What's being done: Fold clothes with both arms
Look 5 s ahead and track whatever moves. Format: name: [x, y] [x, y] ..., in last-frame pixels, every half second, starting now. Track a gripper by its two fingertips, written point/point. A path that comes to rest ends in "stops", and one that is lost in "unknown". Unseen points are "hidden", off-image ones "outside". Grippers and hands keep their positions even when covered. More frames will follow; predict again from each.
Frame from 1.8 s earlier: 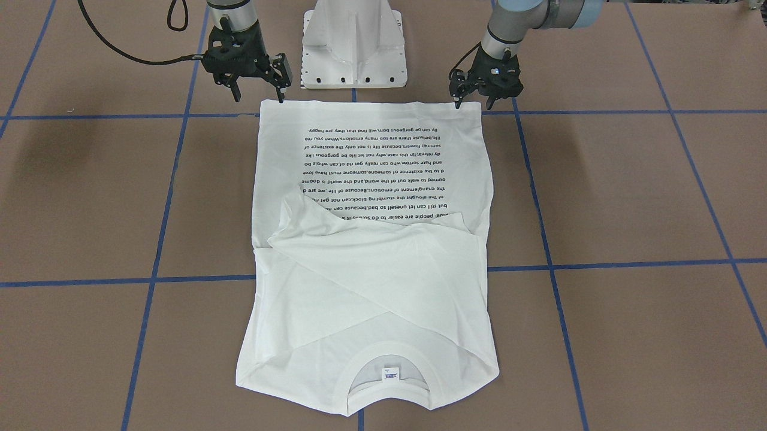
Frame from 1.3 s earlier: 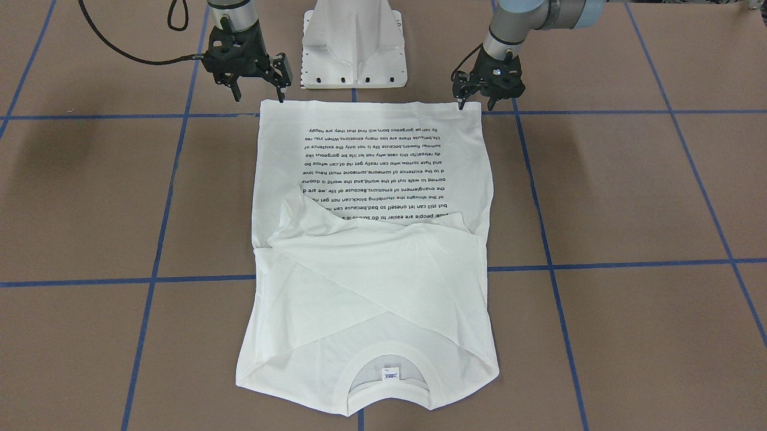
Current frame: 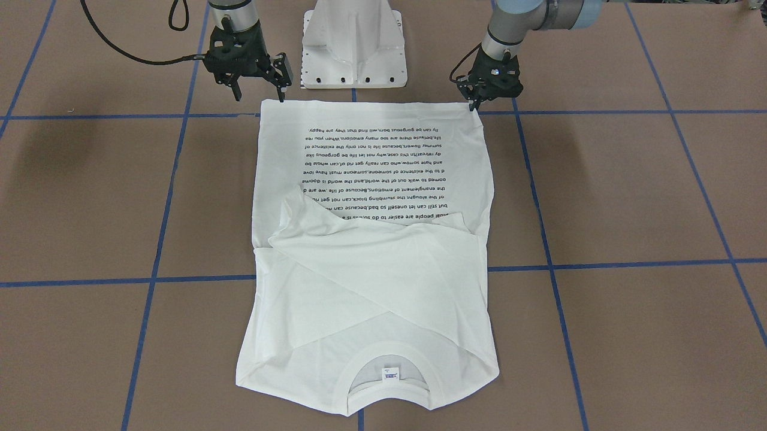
white T-shirt with printed text: [370, 254] [370, 253] [370, 253] [370, 253] [370, 253] [370, 253] [370, 252] [370, 251] [369, 245] [369, 211] [370, 219]
robot's left gripper: [472, 110]/[471, 110] [466, 102]/[464, 102] [462, 95]/[461, 94] [461, 94]/[460, 94] [461, 94]/[460, 94] [461, 94]/[460, 94] [460, 93]/[459, 93] [460, 93]/[459, 93] [458, 84]/[456, 84] [458, 35]/[457, 35] [454, 25]/[453, 25]
robot's right gripper: [281, 101]/[241, 100] [283, 98]/[245, 96] [283, 100]/[250, 97] [280, 105]/[251, 101] [278, 107]/[251, 103] [278, 106]/[252, 103] [277, 107]/[254, 104] [269, 106]/[267, 106] [266, 99]/[265, 98] [245, 48]/[243, 47] [239, 34]/[237, 34]

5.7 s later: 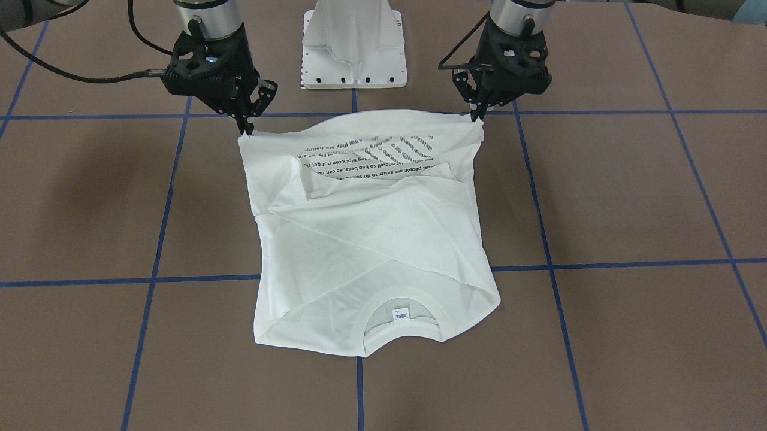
white T-shirt with printed text: [370, 231] [372, 247] [373, 258] [373, 260] stops
robot's left gripper: [476, 119]/[474, 118] [493, 171]/[491, 171] [497, 231]/[495, 231] [505, 274]/[503, 274] [514, 282]/[512, 282] [533, 279]/[505, 277] [550, 237]/[505, 227] [523, 184]/[483, 178] [498, 180]/[466, 177] [486, 180]/[457, 178] [474, 178]/[459, 177]
robot's right gripper: [249, 130]/[247, 130] [251, 175]/[249, 175] [261, 240]/[258, 239] [246, 280]/[243, 279] [240, 286]/[238, 286] [255, 284]/[225, 281] [257, 271]/[205, 268] [258, 265]/[207, 263] stops

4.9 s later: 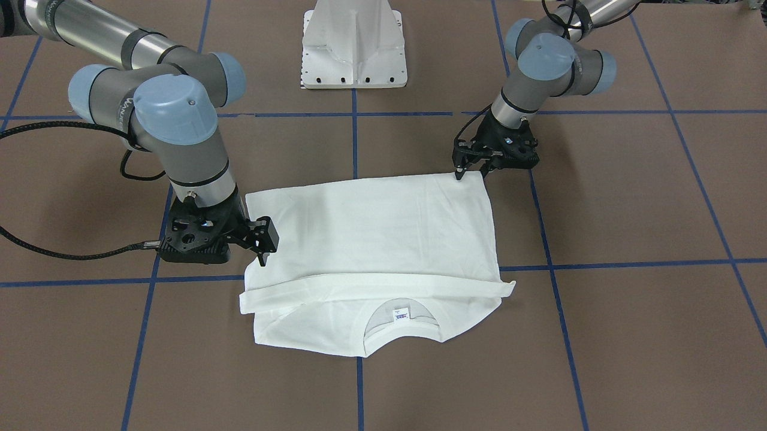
white T-shirt with printed text: [373, 261] [402, 261] [432, 262] [454, 271] [469, 289] [481, 303] stops
robot's left gripper: [478, 179]/[457, 178] [470, 178]/[469, 178] [524, 204]/[523, 204] [600, 277]/[598, 277] [613, 355]/[611, 354] [628, 342]/[593, 336] [644, 318]/[591, 308] stops
robot's right gripper: [262, 262]/[211, 260] [264, 261]/[213, 259] [280, 249]/[230, 249] [288, 243]/[239, 244] [297, 237]/[248, 237] [333, 227]/[286, 224] [366, 219]/[327, 207] [384, 233]/[350, 222] [386, 235]/[354, 223] [381, 233]/[351, 222] [381, 231]/[355, 221]

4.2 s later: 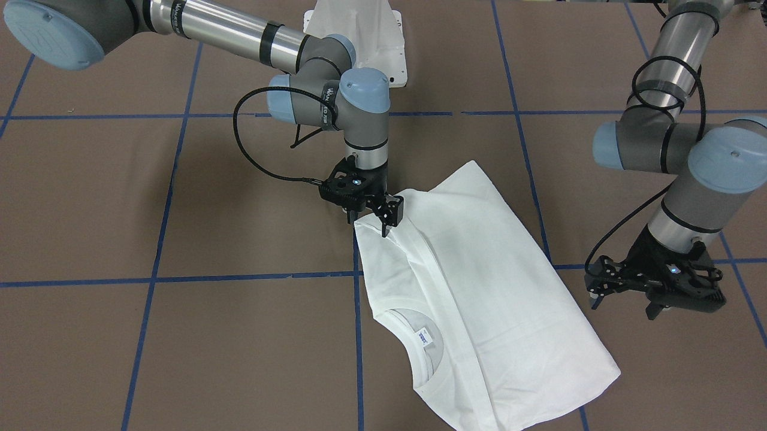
white T-shirt with printed text: [481, 303] [481, 303] [478, 301] [474, 298] [430, 270] [394, 246] [391, 243] stops
robot's left gripper: [646, 315]/[593, 305] [646, 315]/[593, 305] [646, 314]/[593, 304] [645, 312]/[593, 303] [642, 311]/[591, 302] [639, 309]/[587, 300] [629, 304]/[579, 293] [624, 288]/[575, 275] [616, 269]/[569, 255] [614, 256]/[568, 242] [614, 255]/[568, 241]
robot's right gripper: [384, 234]/[353, 222] [380, 233]/[351, 221] [378, 229]/[362, 223] [366, 222]/[363, 221] [316, 186]/[313, 185] [311, 147]/[308, 146] [313, 136]/[309, 136] [317, 150]/[283, 144] [347, 208]/[304, 199] [375, 252]/[332, 242] [365, 266]/[322, 259]

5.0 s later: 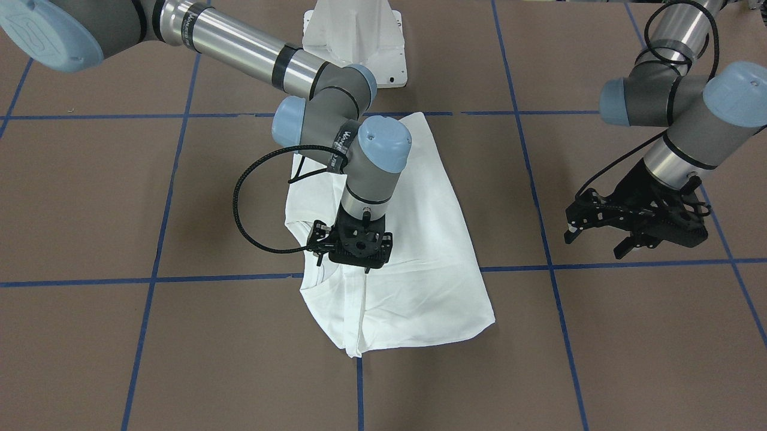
robot's right gripper: [364, 268]/[321, 261] [362, 289]/[318, 284] [366, 297]/[322, 293] [358, 302]/[314, 297] [335, 305]/[290, 302] [283, 296]/[237, 296] [305, 286]/[257, 285] [359, 255]/[315, 250] [365, 231]/[324, 224] [341, 226]/[302, 217] [274, 214]/[235, 208]

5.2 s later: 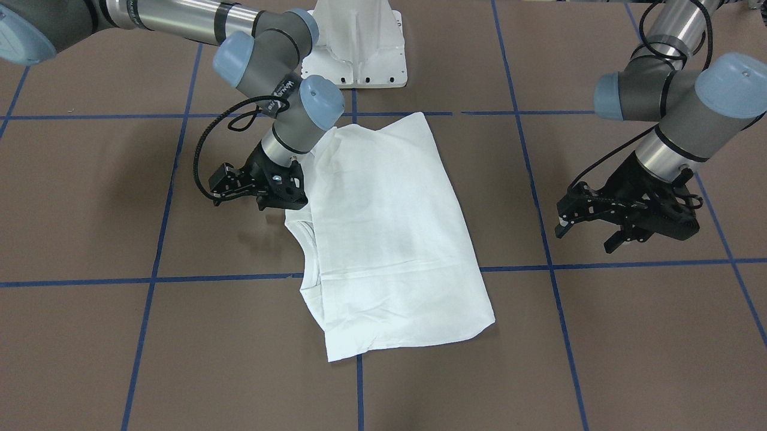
robot's left gripper: [604, 250]/[559, 235] [595, 245]/[551, 231] [571, 225]/[529, 211] [567, 222]/[524, 208] [564, 222]/[522, 208] [559, 220]/[517, 207] [510, 190]/[471, 177] [460, 144]/[425, 137] [441, 127]/[411, 126] [429, 124]/[409, 124] [427, 123]/[407, 123]
robot's right gripper: [257, 207]/[217, 203] [272, 187]/[226, 183] [311, 176]/[269, 175] [336, 164]/[296, 162] [311, 160]/[273, 155] [282, 148]/[242, 144] [297, 141]/[255, 143] [289, 141]/[249, 146] [281, 142]/[244, 147] stops

